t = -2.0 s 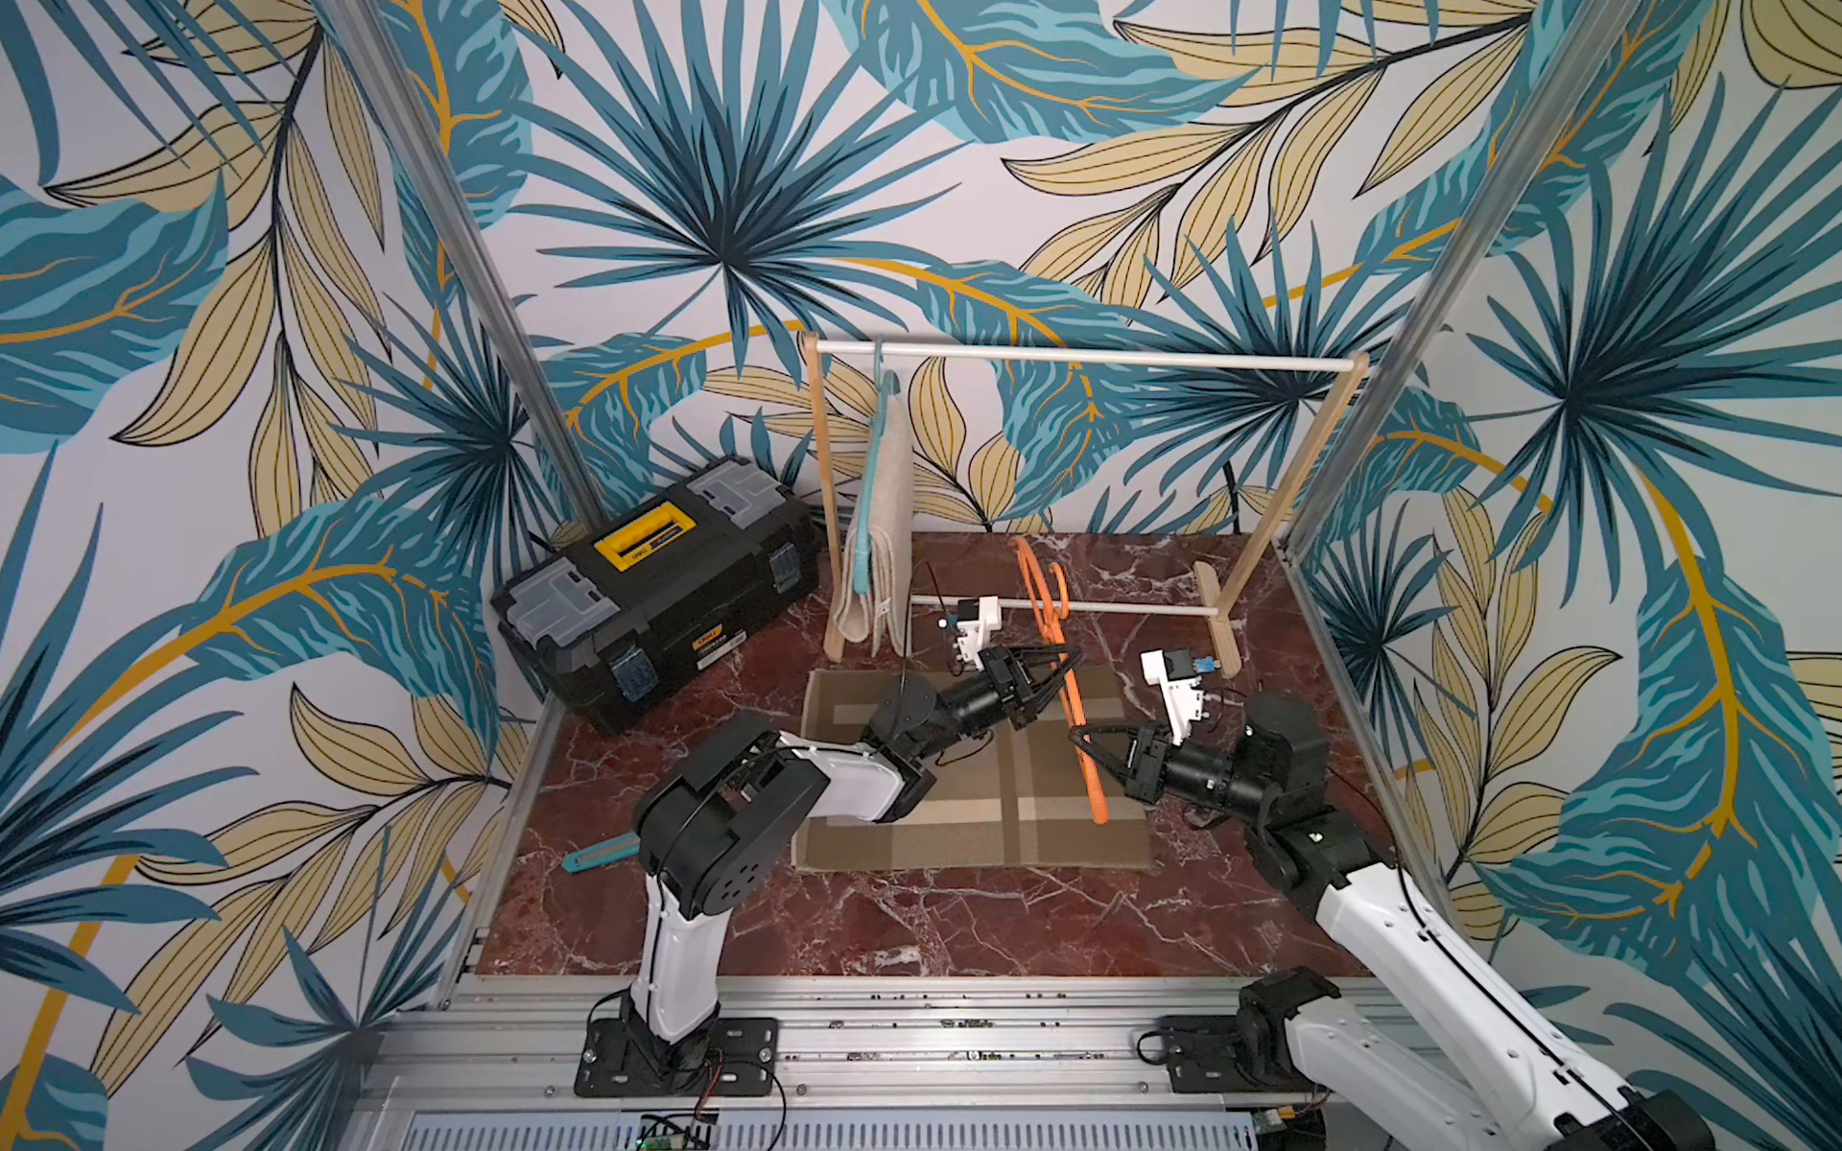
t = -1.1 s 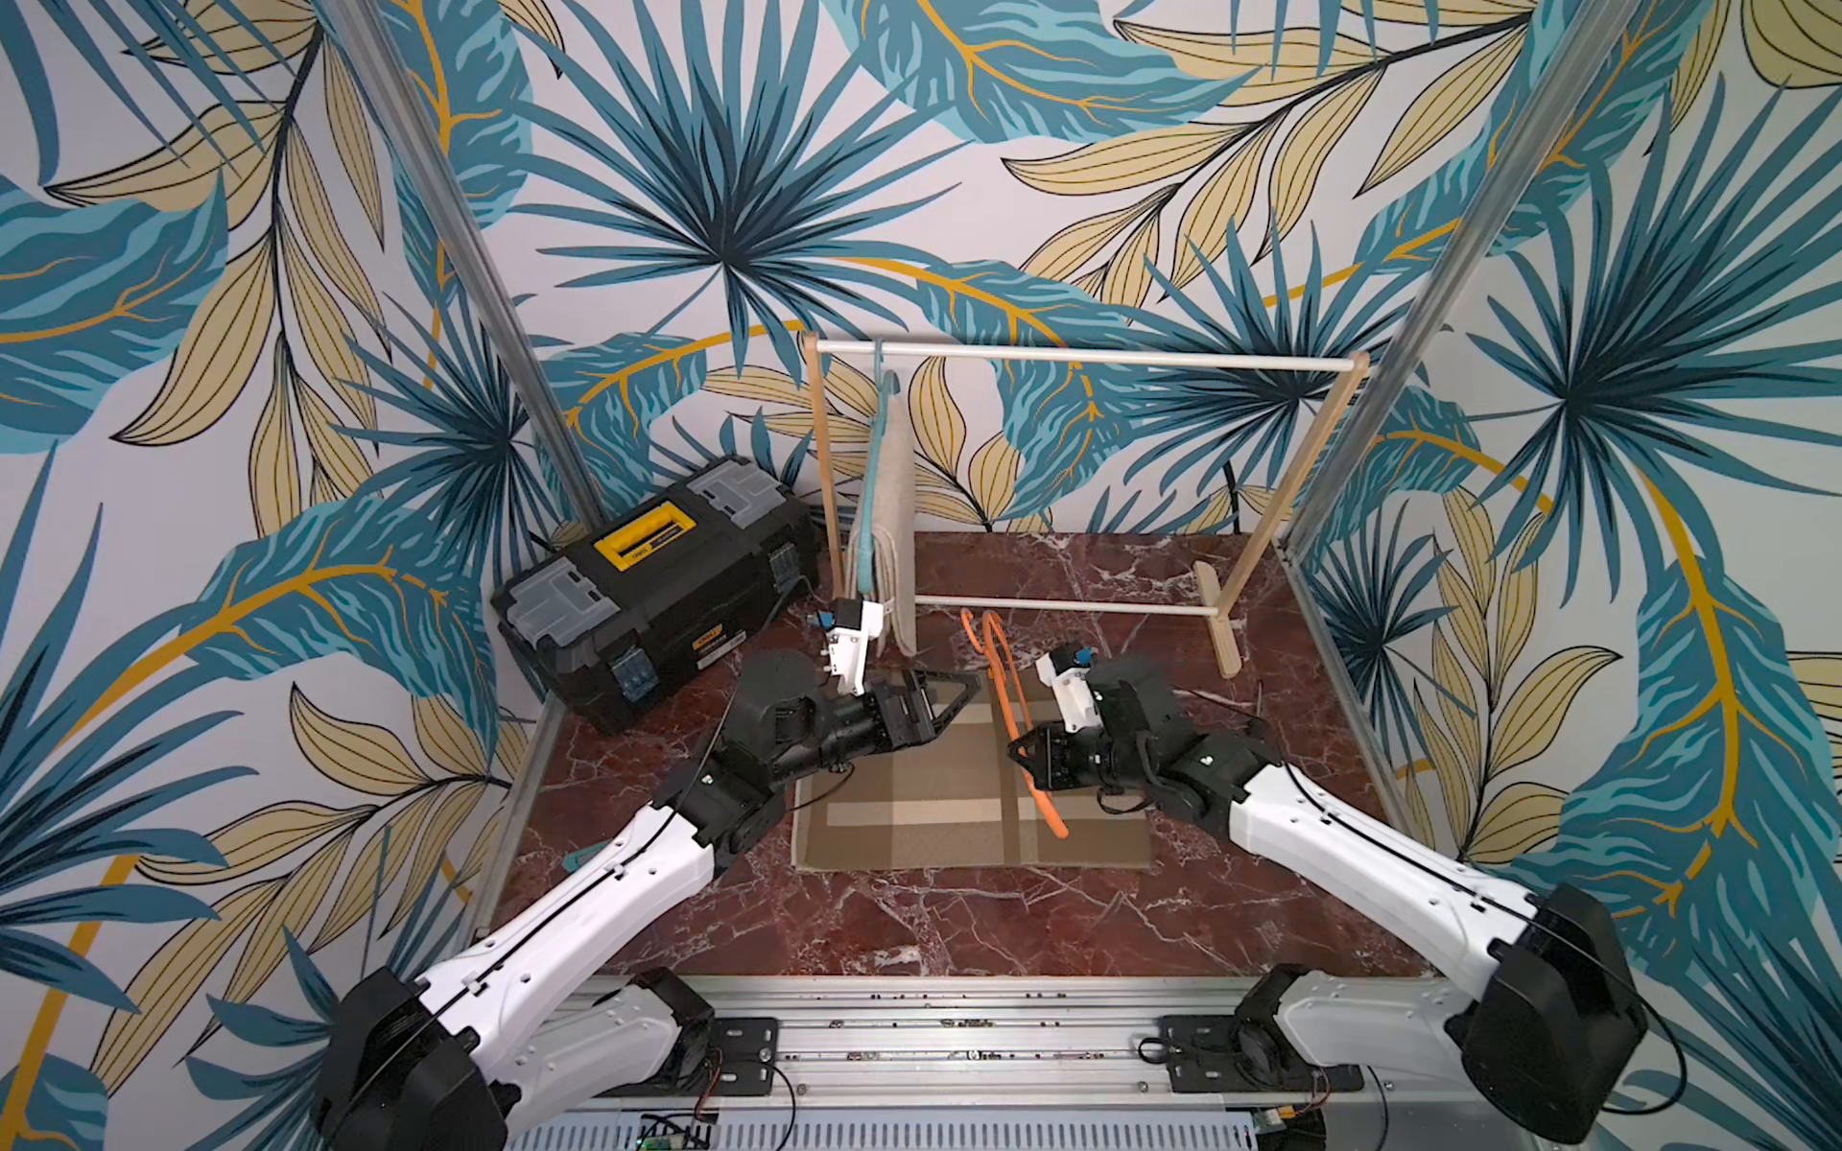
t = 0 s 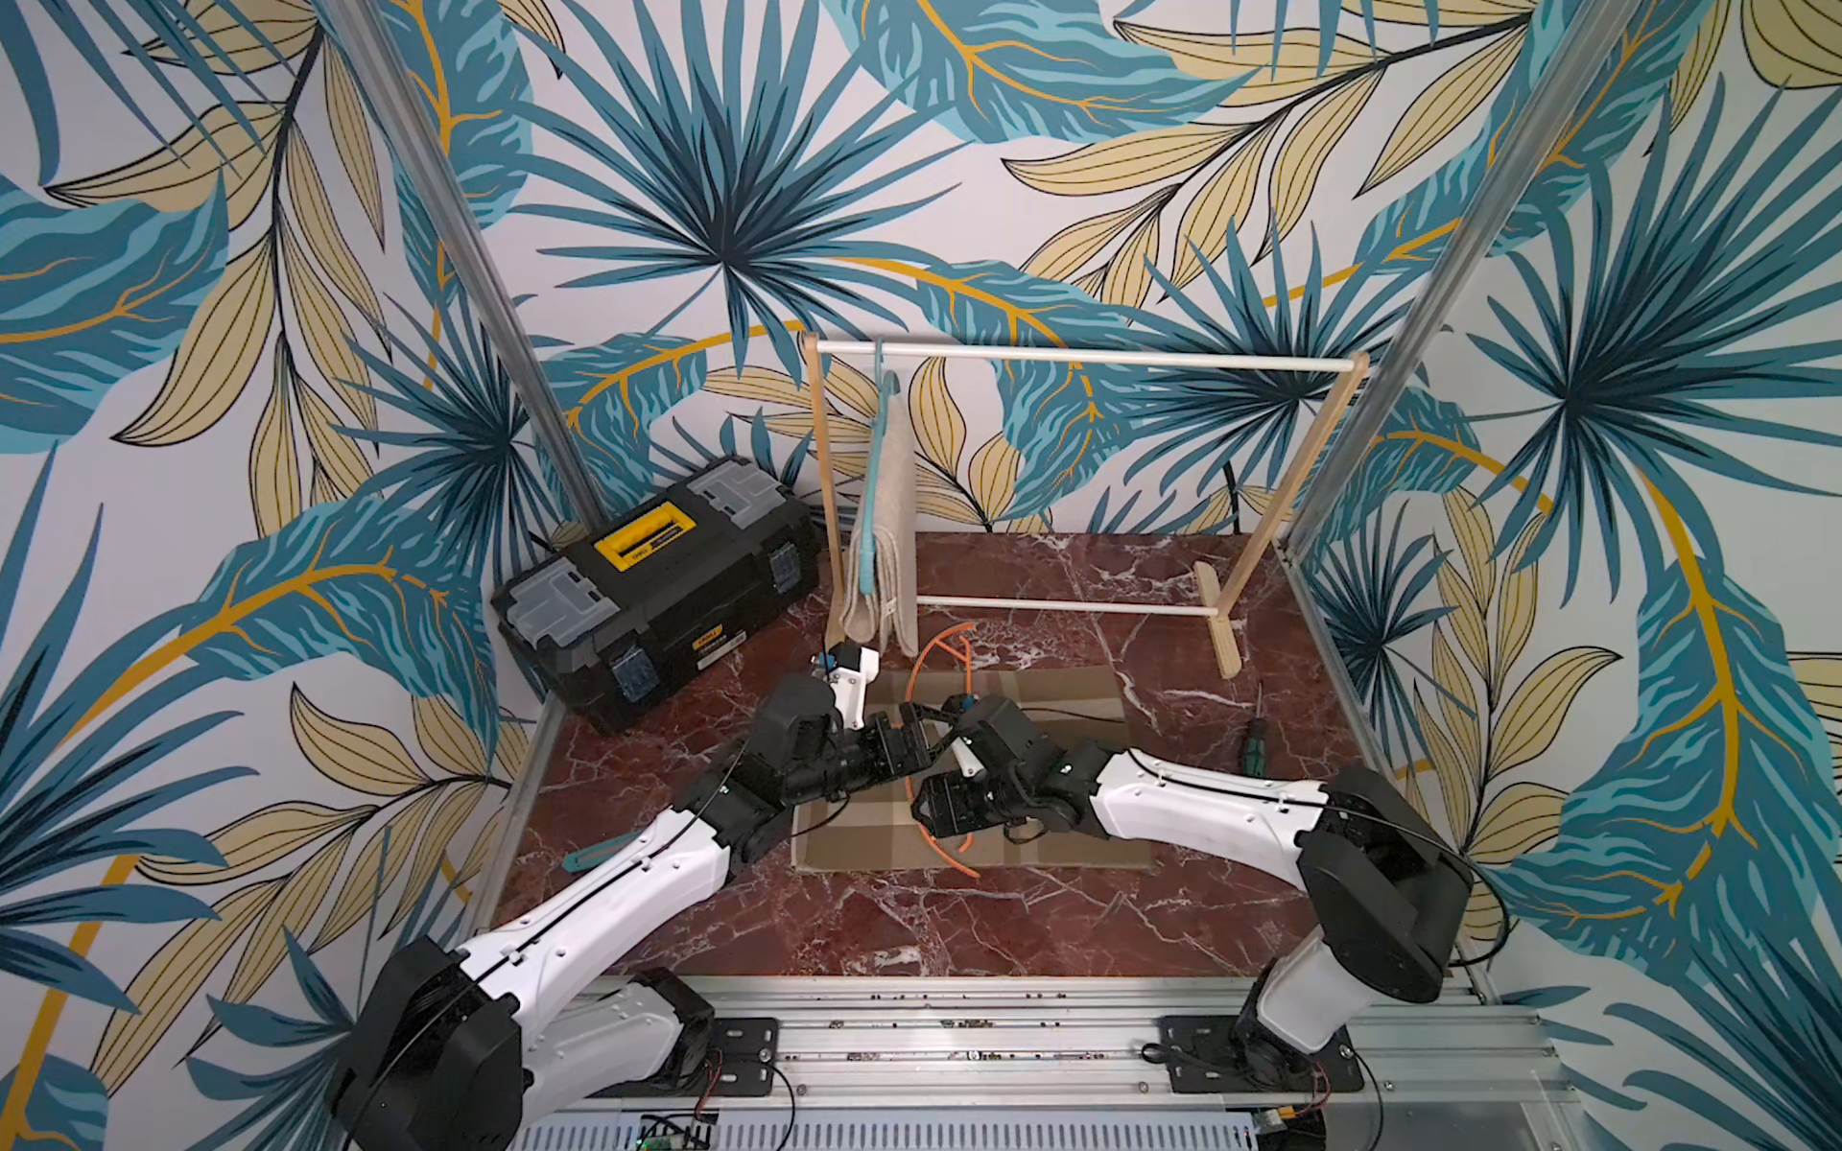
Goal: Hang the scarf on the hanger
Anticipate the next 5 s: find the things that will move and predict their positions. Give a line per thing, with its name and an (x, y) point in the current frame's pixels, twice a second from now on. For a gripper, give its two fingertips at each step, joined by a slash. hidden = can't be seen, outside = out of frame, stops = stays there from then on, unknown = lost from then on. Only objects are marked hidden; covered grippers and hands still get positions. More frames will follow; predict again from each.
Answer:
brown plaid scarf: (970, 768) (970, 768) (970, 768) (948, 767) (908, 766) (904, 768) (904, 768) (904, 768) (903, 770) (898, 781) (898, 786)
robot's left gripper: (916, 745)/(962, 725) (909, 752)/(953, 732) (887, 761)/(932, 736) (860, 743)/(905, 714) (855, 759)/(884, 735) (843, 774)/(882, 745) (834, 745)/(866, 719) (849, 739)/(865, 725) (866, 709)/(868, 706) (898, 730)/(901, 726) (889, 727)/(892, 724)
robot's right gripper: (915, 809)/(958, 800) (1071, 737)/(1134, 753) (1103, 753)/(1144, 765) (1052, 706)/(1054, 706) (936, 723)/(938, 723) (933, 743)/(934, 743) (932, 745)/(934, 745) (932, 745)/(934, 745) (932, 745)/(933, 745) (930, 753)/(931, 753) (949, 745)/(971, 746)

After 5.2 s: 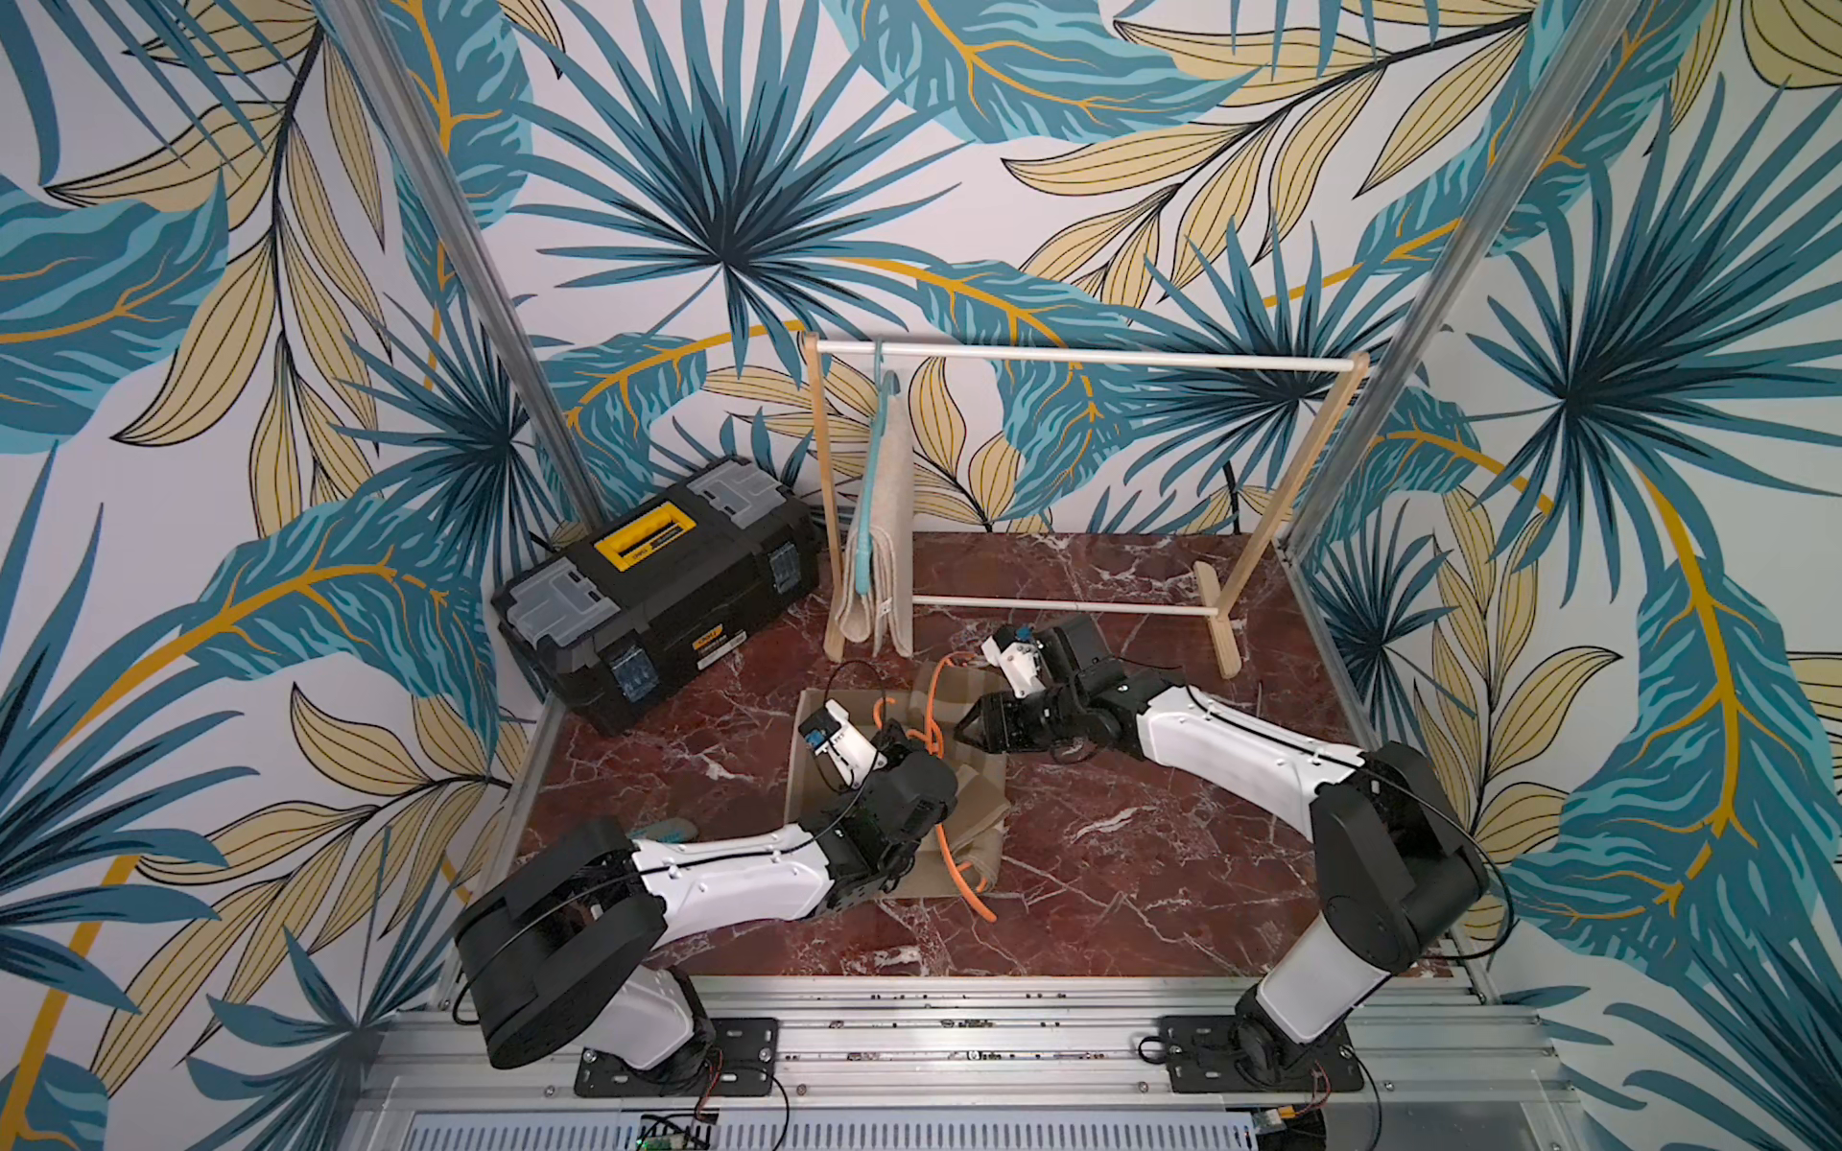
orange hanger: (944, 777) (950, 777) (959, 771) (982, 755) (1005, 742) (1011, 741) (1016, 738) (1016, 735) (1016, 734) (1016, 734) (1006, 749)
robot's left gripper: (891, 727)/(894, 724) (898, 724)/(901, 721) (903, 723)/(906, 720) (870, 713)/(907, 691) (898, 763)/(937, 730) (929, 740)/(963, 704) (944, 725)/(979, 691) (940, 741)/(972, 712) (947, 755)/(964, 740) (945, 749)/(947, 748) (883, 752)/(884, 751)
robot's right gripper: (956, 734)/(981, 734) (927, 772)/(960, 763) (938, 771)/(941, 770) (982, 760)/(985, 760) (998, 744)/(1000, 744) (1006, 741)/(1008, 741) (1008, 738)/(1011, 739) (1008, 733)/(1010, 733) (1007, 727)/(1009, 728) (1008, 732)/(1010, 733) (1000, 743)/(1002, 745)

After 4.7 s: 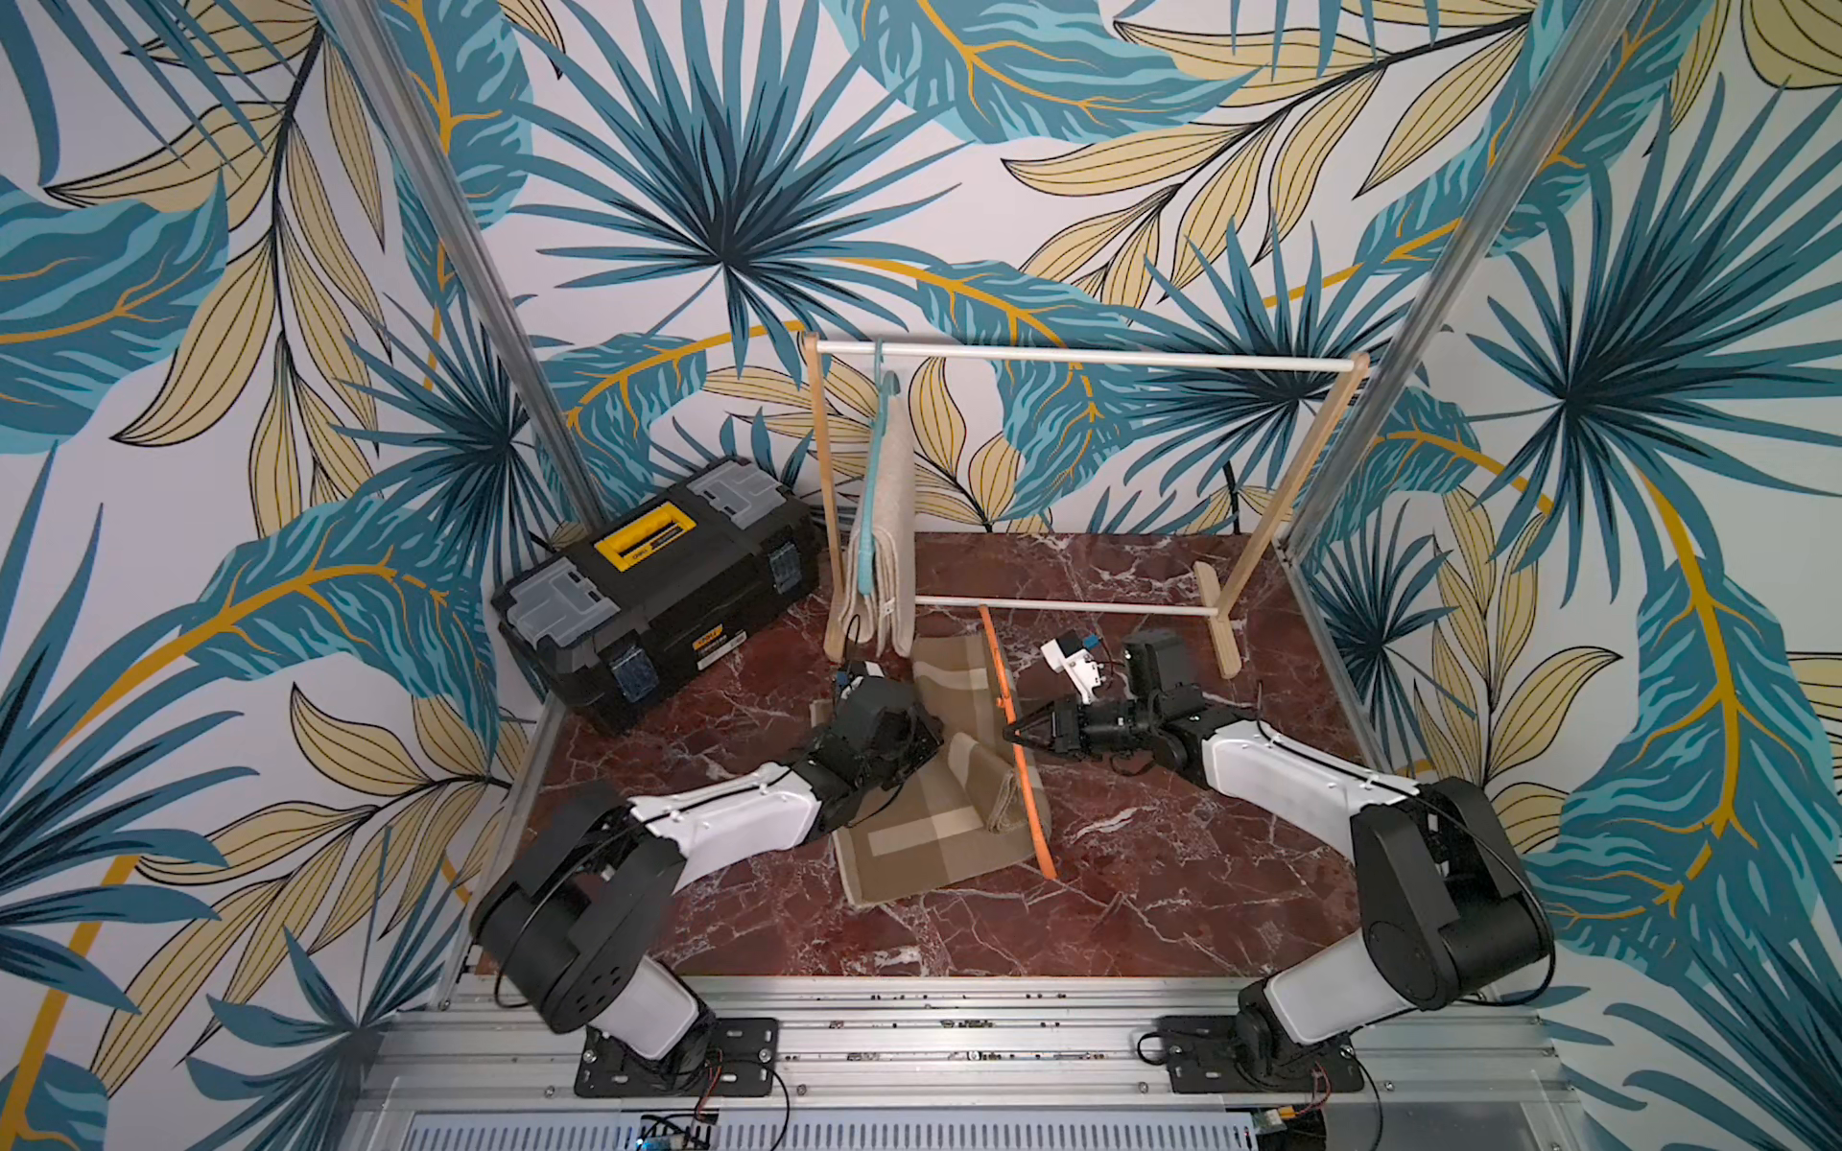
orange hanger: (1016, 737) (999, 757) (1007, 771) (1010, 768) (1010, 722) (1015, 597) (1006, 586) (1011, 563) (1032, 477) stops
brown plaid scarf: (932, 771) (915, 786) (918, 780) (926, 779) (938, 750) (1005, 638) (988, 634) (986, 616) (1010, 542) stops
robot's left gripper: (936, 726)/(938, 725) (844, 807)/(845, 806) (841, 761)/(843, 760) (801, 809)/(839, 785) (894, 778)/(928, 757) (982, 654)/(1018, 642) (1020, 632)/(1035, 628) (1041, 591)/(1044, 589) (1058, 487)/(1060, 485) (1068, 487)/(1070, 485) (1016, 494)/(1050, 461)
robot's right gripper: (1006, 733)/(1008, 734) (1001, 750)/(1002, 752) (1003, 766)/(1005, 767) (1003, 769)/(1005, 770) (1003, 721)/(1005, 723) (1003, 585)/(1005, 587) (998, 573)/(1000, 575) (1012, 528)/(1022, 545) (1108, 480)/(1129, 494) (1102, 517)/(1126, 538) (1106, 503)/(1141, 523)

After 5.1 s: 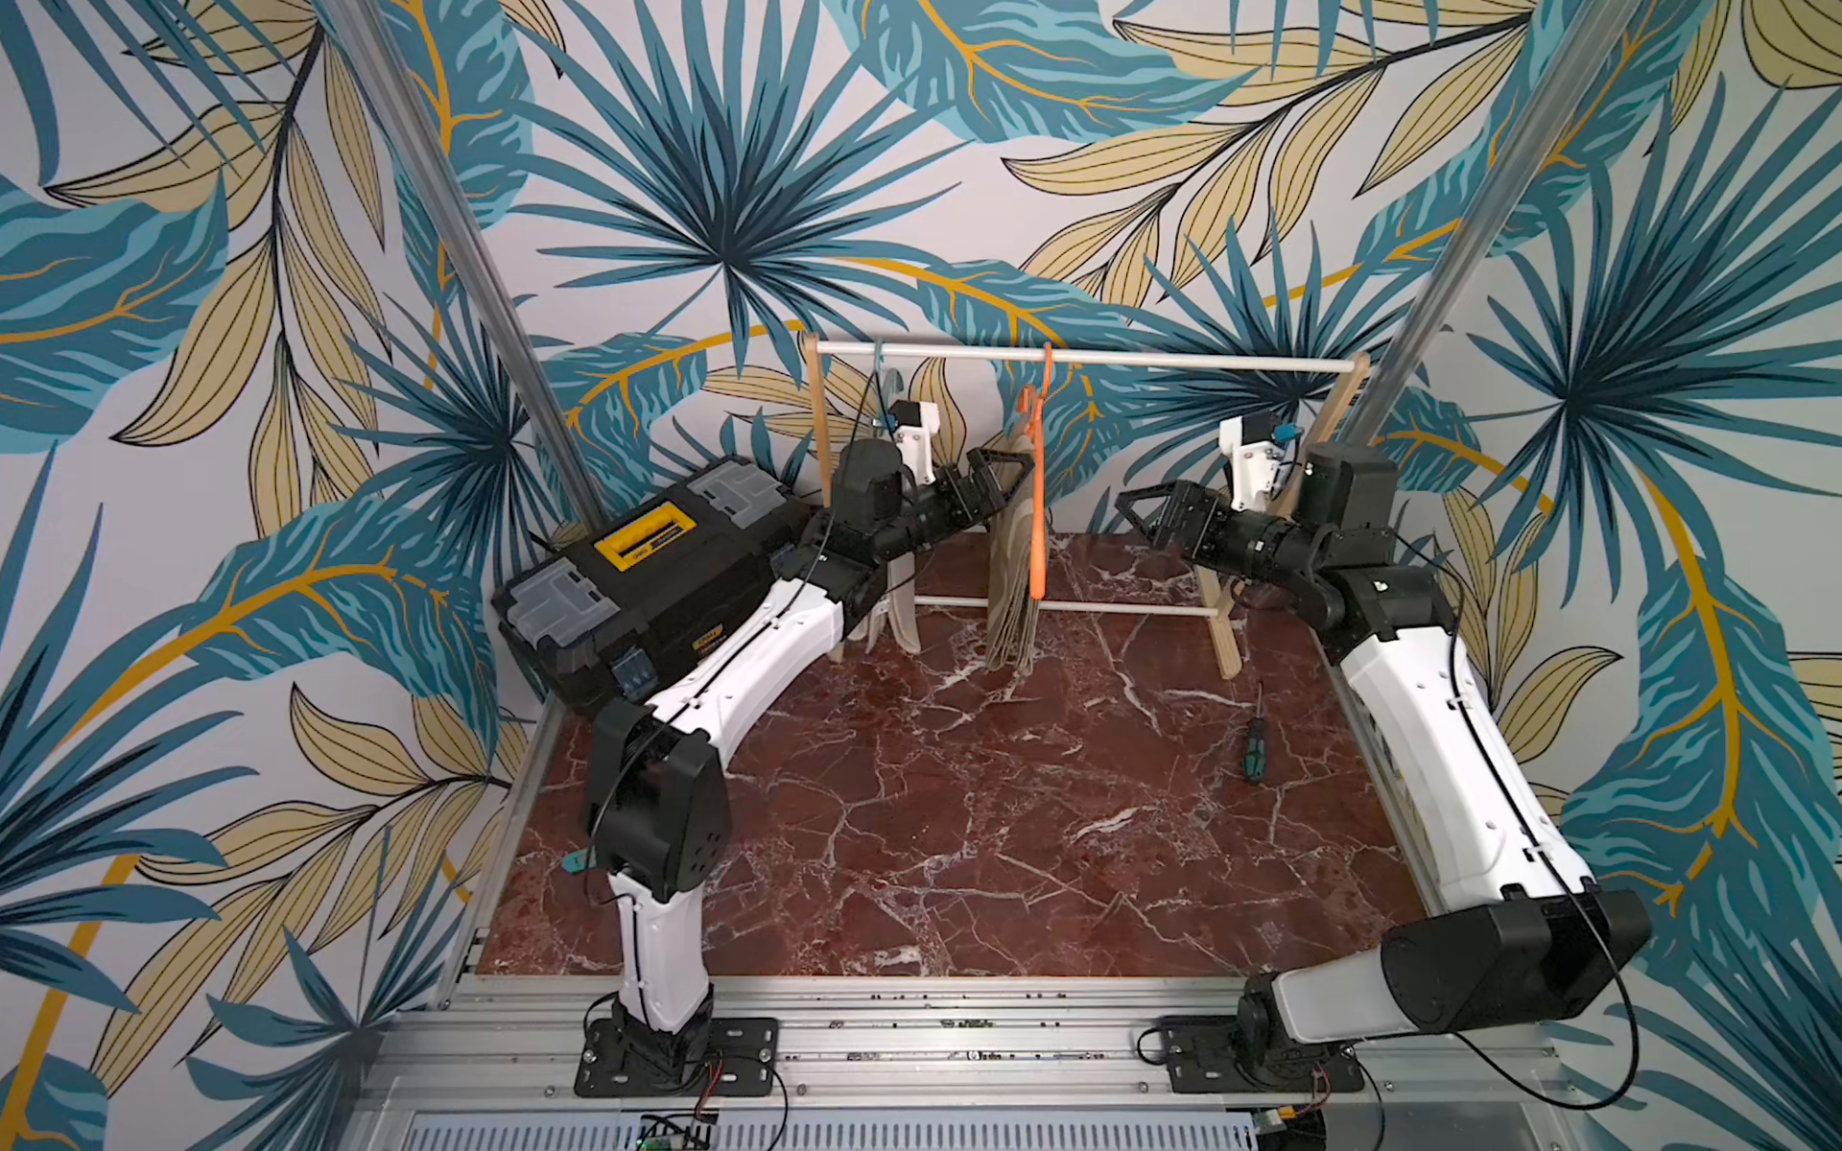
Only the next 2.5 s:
robot's left gripper: (991, 489)/(1033, 463) (794, 611)/(871, 616) (646, 745)/(722, 726) (670, 703)/(742, 694) (703, 676)/(773, 681) (710, 679)/(779, 687)
robot's right gripper: (1121, 500)/(1168, 518) (1183, 636)/(1254, 654) (1204, 661)/(1276, 682) (1235, 684)/(1307, 706) (1213, 684)/(1285, 695) (1213, 683)/(1285, 693)

